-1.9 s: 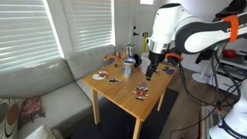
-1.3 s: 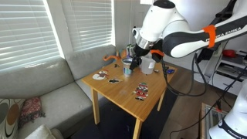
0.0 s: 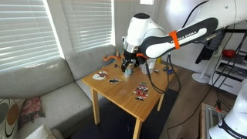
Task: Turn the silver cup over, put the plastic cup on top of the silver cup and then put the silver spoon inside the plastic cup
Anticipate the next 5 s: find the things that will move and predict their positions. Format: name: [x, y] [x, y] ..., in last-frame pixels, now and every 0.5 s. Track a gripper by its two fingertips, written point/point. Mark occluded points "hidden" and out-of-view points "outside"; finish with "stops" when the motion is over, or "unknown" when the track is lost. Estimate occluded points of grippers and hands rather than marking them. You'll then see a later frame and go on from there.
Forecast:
silver cup: [129, 67] [128, 68] [127, 70] [126, 73] [125, 75] [125, 76] stops
gripper: [126, 67]/[123, 71] [125, 68]/[124, 69] [123, 70]/[122, 70] [123, 72]/[122, 75] [126, 74]/[122, 82] [127, 79]/[121, 89] [127, 84]/[121, 94] [127, 88]/[120, 98] [129, 81]/[121, 87] [135, 68]/[125, 72] [136, 67]/[125, 69]

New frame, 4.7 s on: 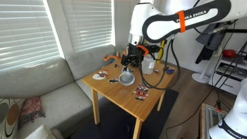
silver cup: [126, 77] [125, 77] [124, 77] [125, 77] [124, 76] [120, 72] [117, 70] [116, 69] [117, 70] [117, 71] [118, 72]
gripper: [137, 67]/[126, 70] [134, 66]/[124, 68] [131, 70]/[120, 71] [130, 74]/[120, 74] [126, 72]/[117, 74] [121, 66]/[112, 68] [121, 64]/[112, 67] [121, 64]/[112, 67] [122, 64]/[112, 67] [123, 65]/[112, 70] [123, 66]/[112, 71]

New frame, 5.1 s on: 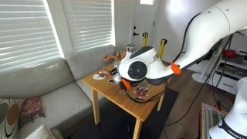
clear plastic cup: hidden [148, 63] [148, 63] [148, 63] [148, 63] [148, 63] [148, 63] [147, 60] [145, 56] [144, 52] [137, 43]
gripper: [124, 66]/[113, 71] [129, 61]/[117, 65] [139, 55]/[128, 58] [147, 51]/[137, 54] [148, 49]/[138, 52] [157, 47]/[149, 51] [160, 50]/[153, 54] [158, 57]/[152, 59] [154, 59]/[153, 59] [151, 48]/[151, 49] [146, 38]/[146, 38]

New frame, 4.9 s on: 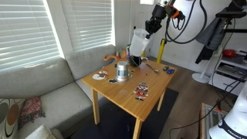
clear plastic cup: [139, 42] [132, 45] [126, 48] [124, 51] stops
gripper: [148, 39]/[147, 39] [141, 40]/[141, 40] [135, 43]/[134, 43] [132, 46]/[132, 45] [131, 47]/[131, 47] [131, 48]/[131, 47] [135, 46]/[127, 45] [138, 31]/[127, 27] [155, 36]/[146, 35] [160, 52]/[154, 54] [160, 55]/[153, 57]

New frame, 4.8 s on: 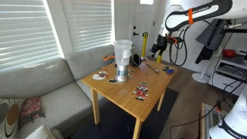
silver spoon: [152, 68] [152, 68] [152, 68] [154, 68] [153, 67] [151, 55] [144, 43] [138, 35] [131, 25] [127, 27] [125, 31]
gripper: [160, 55]/[153, 57] [160, 59]/[153, 61] [158, 65]/[151, 66] [155, 66]/[152, 67] [153, 66]/[152, 66] [150, 54]/[149, 55] [142, 40]/[141, 40] [139, 36]/[138, 36] [129, 20]/[128, 20] [125, 24]/[124, 24] [124, 30]/[123, 30]

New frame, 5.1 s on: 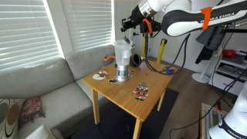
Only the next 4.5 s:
silver spoon: [124, 32] [123, 33] [123, 37] [122, 42] [122, 46] [123, 48] [123, 50] [123, 51] stops
gripper: [123, 30]/[122, 30] [122, 31]/[121, 31] [122, 35]/[121, 35] [122, 40]/[121, 41] [122, 43]/[121, 44] [123, 45]/[121, 45] [124, 45]/[119, 46] [124, 45]/[119, 45] [124, 43]/[118, 44] [122, 42]/[120, 42]

